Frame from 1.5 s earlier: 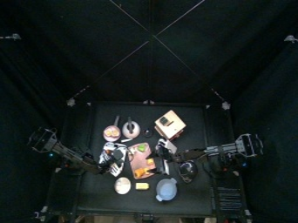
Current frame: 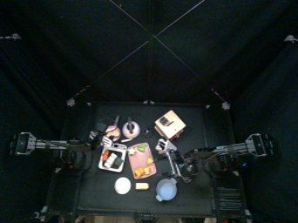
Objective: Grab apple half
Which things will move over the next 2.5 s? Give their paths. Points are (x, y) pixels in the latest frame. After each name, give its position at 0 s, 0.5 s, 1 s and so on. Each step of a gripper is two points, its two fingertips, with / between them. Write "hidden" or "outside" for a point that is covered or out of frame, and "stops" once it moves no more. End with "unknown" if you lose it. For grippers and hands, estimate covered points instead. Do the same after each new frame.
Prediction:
white slotted spatula: (105, 141) (107, 137) (112, 136) stops
robot's left gripper: (109, 132)/(117, 137) (110, 131)/(119, 134) (115, 131)/(123, 134) stops

